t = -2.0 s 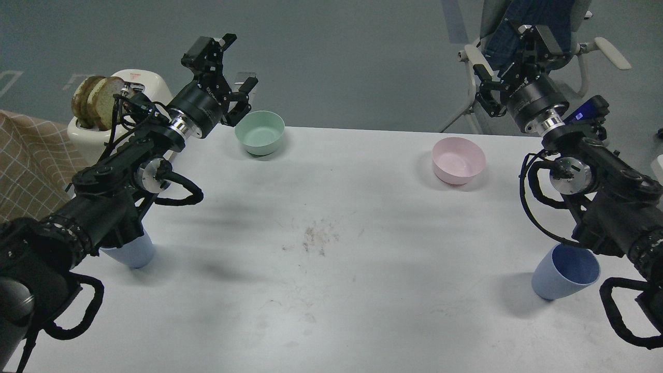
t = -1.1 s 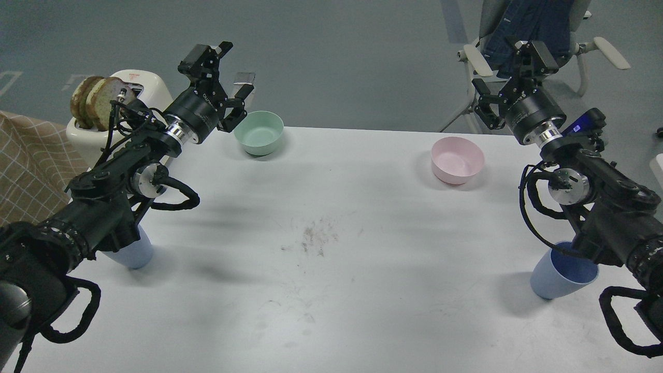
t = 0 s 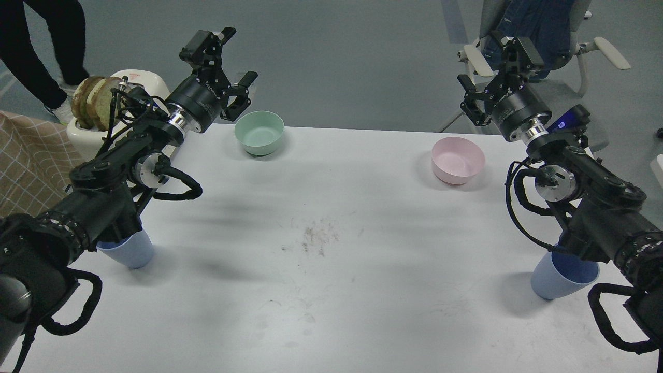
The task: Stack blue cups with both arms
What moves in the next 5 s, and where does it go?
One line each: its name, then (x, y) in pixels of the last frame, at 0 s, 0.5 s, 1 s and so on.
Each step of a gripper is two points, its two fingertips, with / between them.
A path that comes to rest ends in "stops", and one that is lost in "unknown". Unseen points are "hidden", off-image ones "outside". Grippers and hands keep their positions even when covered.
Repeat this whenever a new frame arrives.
blue cup: (124, 239) (124, 239) (124, 239) (124, 239) (124, 239) (124, 239) (125, 239) (126, 239) (128, 235) (230, 160) (333, 203)
robot's left gripper: (231, 31)/(253, 71) (231, 30)/(253, 70) (236, 26)/(258, 67) (235, 10)/(256, 52) outside/(221, 25) (140, 145)/(106, 133) (121, 215)/(88, 201) (111, 226)/(109, 225) (111, 222)/(111, 222) (216, 140)/(216, 140) (328, 182)/(328, 182)
robot's right gripper: (495, 32)/(463, 72) (499, 31)/(466, 70) (498, 27)/(464, 66) (499, 25)/(465, 65) (503, 20)/(468, 60) (500, 20)/(466, 60) (500, 21)/(466, 61) (501, 21)/(467, 61) (500, 23)/(466, 63) outside outside

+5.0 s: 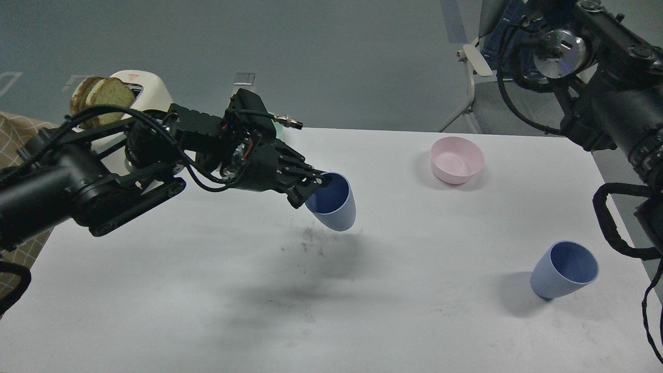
blue cup: (331, 202) (359, 226) (354, 231) stops
blue cup: (564, 270) (564, 270) (564, 270) (564, 270) (564, 270) (564, 270) (564, 270) (564, 270) (564, 270) (566, 255) (541, 208)
robot's left gripper: (325, 180)/(325, 180) (359, 209)/(359, 209) (356, 219)/(352, 206) (375, 194)/(358, 158) (335, 36)/(311, 49) outside/(258, 20) outside/(272, 28) outside/(274, 36) outside/(275, 39) stops
robot's right gripper: outside outside outside outside outside (596, 117)/(616, 136) (612, 221)/(644, 232) (604, 254)/(637, 264) (578, 261)/(591, 265) (580, 265)/(580, 265) (588, 190)/(588, 190)

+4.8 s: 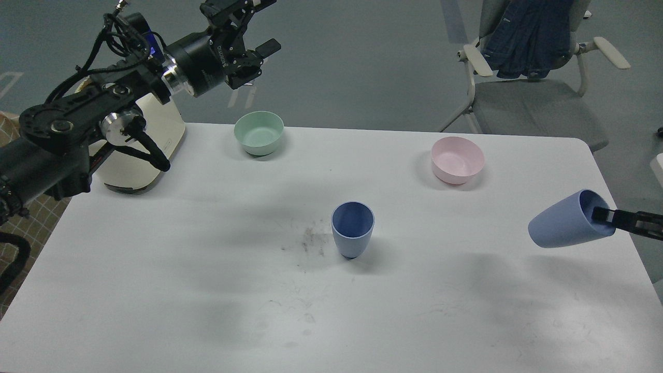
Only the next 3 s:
blue cup: (571, 220) (474, 183) (376, 175) (352, 201) (353, 206) (353, 212) (353, 214)
robot's left gripper: outside/(277, 42) outside/(278, 39) outside/(278, 39) outside/(275, 36) outside/(275, 36) outside/(273, 36) outside/(255, 30)
robot's right gripper: (594, 222)/(594, 222) (514, 125)/(514, 125) (383, 154)/(383, 154) (358, 180)/(358, 180) (354, 193)/(367, 173) (342, 134)/(371, 114) outside/(442, 2)

